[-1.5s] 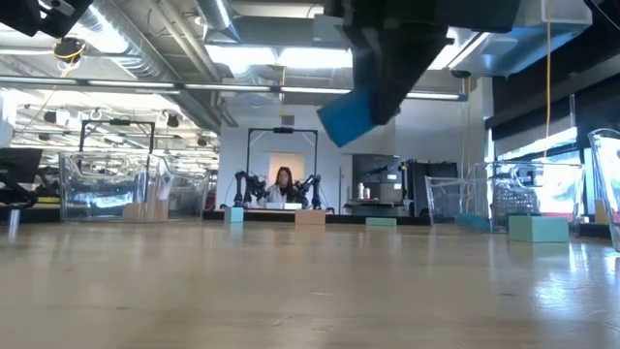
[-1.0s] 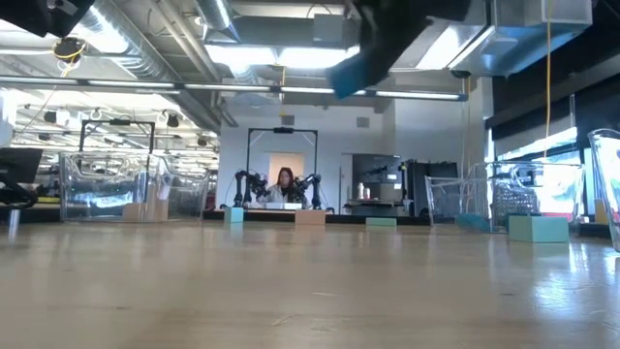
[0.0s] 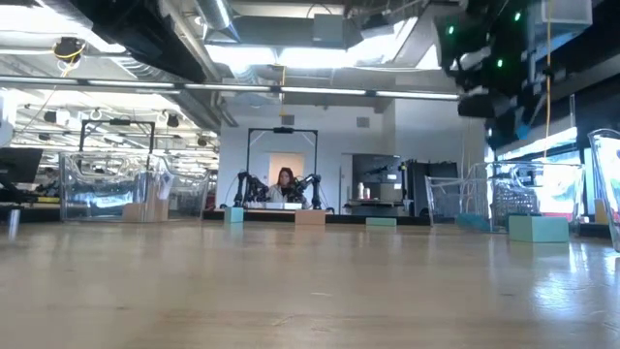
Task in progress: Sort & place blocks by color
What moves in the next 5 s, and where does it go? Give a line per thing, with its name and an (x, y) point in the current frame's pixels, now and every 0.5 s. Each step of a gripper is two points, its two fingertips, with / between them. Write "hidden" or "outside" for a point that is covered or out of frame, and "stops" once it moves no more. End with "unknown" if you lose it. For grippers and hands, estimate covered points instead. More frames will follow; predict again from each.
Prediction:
blue block: (511, 128) (507, 163) (503, 199) (504, 222) stops
robot's left gripper: (211, 83)/(208, 77) (206, 85)/(200, 78) (206, 85)/(200, 78) (204, 86)/(198, 78) (204, 86)/(197, 79) (201, 87)/(193, 79) (198, 86)/(190, 77) (198, 86)/(189, 77) (216, 94)/(215, 87) (225, 103)/(227, 98) (230, 118)/(234, 114)
robot's right gripper: (508, 144)/(519, 138) (501, 190)/(512, 186) (497, 192)/(512, 186) (486, 186)/(495, 184) (436, 132)/(437, 133) (443, 105)/(443, 105) (478, 123)/(476, 123) (473, 122)/(464, 124) (410, 88)/(402, 94) (350, 48)/(354, 58) (333, 106)/(336, 106)

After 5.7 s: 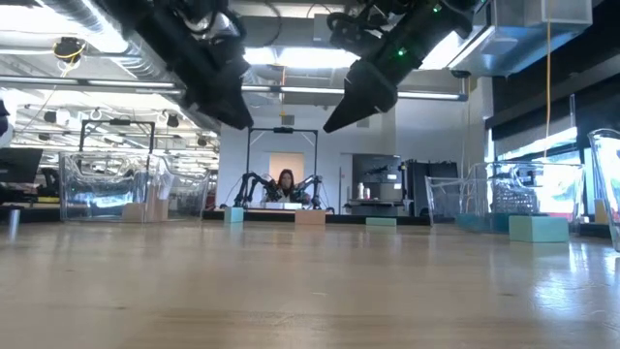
robot's left gripper: (248, 131)/(256, 129) (235, 140)/(245, 135) (259, 134)/(266, 131) (251, 182)/(259, 182) (235, 190)/(243, 193) (239, 198)/(247, 200) (235, 212)/(242, 216) (232, 216)/(239, 220) (232, 217)/(236, 219) (239, 216)/(240, 216) (245, 211)/(247, 212)

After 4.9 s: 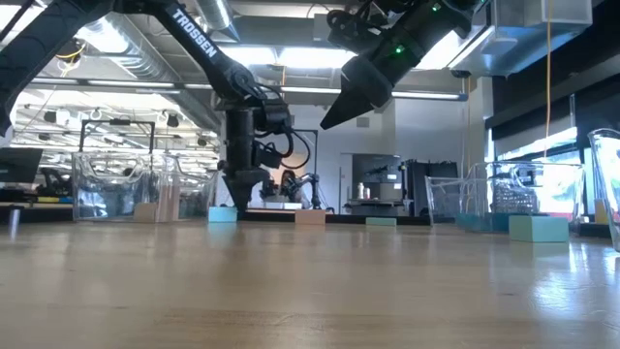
mint green block: (223, 214) (223, 214) (223, 214) (223, 214) (222, 214) (221, 214) (220, 214) (218, 213) (210, 213) (214, 213) (216, 215)
robot's left gripper: (245, 211)/(247, 212) (242, 210)/(245, 213) (240, 208)/(243, 211) (236, 206)/(241, 211) (232, 207)/(237, 212) (228, 214)/(233, 219) (226, 220)/(232, 225) (227, 223)/(228, 224) (228, 226)/(228, 226) (235, 228)/(235, 228) (243, 232)/(243, 232)

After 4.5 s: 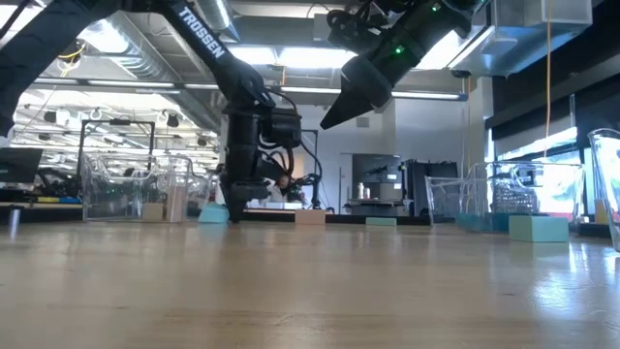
robot's left gripper: (235, 228)/(235, 228) (243, 232)/(243, 232) (246, 231)/(246, 232) (248, 224)/(249, 227) (269, 183)/(271, 186) (277, 160)/(279, 162) (263, 68)/(265, 68) outside outside stops
robot's right gripper: (323, 126)/(327, 124) (328, 129)/(333, 125) (331, 131)/(335, 127) (331, 130)/(334, 126) (342, 96)/(346, 88) (345, 24)/(344, 27) (365, 41)/(364, 46) (308, 70)/(312, 75) (239, 141)/(245, 142) (223, 190)/(232, 188) (224, 207)/(233, 205)

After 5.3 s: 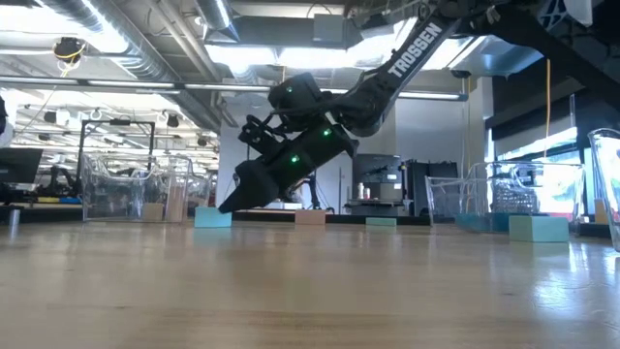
mint green block: (213, 217) (213, 217) (213, 217) (211, 217) (209, 217) (206, 217) (201, 216) (197, 217) stops
robot's right gripper: (223, 207)/(231, 204) (225, 207)/(233, 203) (220, 202)/(228, 199) (217, 215)/(225, 212) (218, 215)/(223, 213) (220, 215)/(221, 215) (221, 216)/(221, 216) (208, 206)/(214, 205) (214, 180)/(224, 180) (208, 158)/(218, 162) (197, 188)/(208, 188)

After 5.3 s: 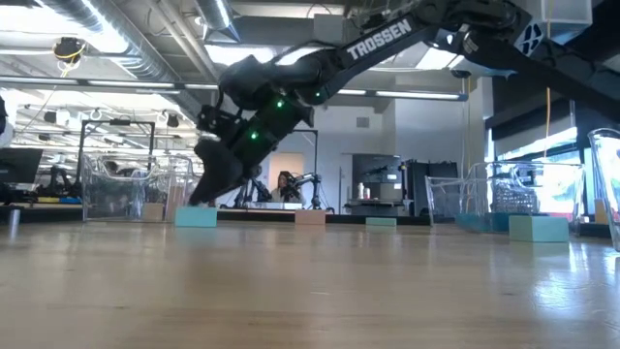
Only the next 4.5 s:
mint green block: (196, 216) (195, 216) (195, 216) (194, 216) (201, 208) (219, 188) (267, 150) (324, 91) hidden (593, 29)
robot's right gripper: (195, 198)/(205, 197) (195, 205)/(204, 202) (190, 218)/(200, 215) (191, 221)/(199, 218) (194, 220)/(200, 219) (211, 195)/(217, 195) (259, 167)/(265, 163) (329, 102)/(333, 100) outside/(369, 10) (535, 14)/(535, 25)

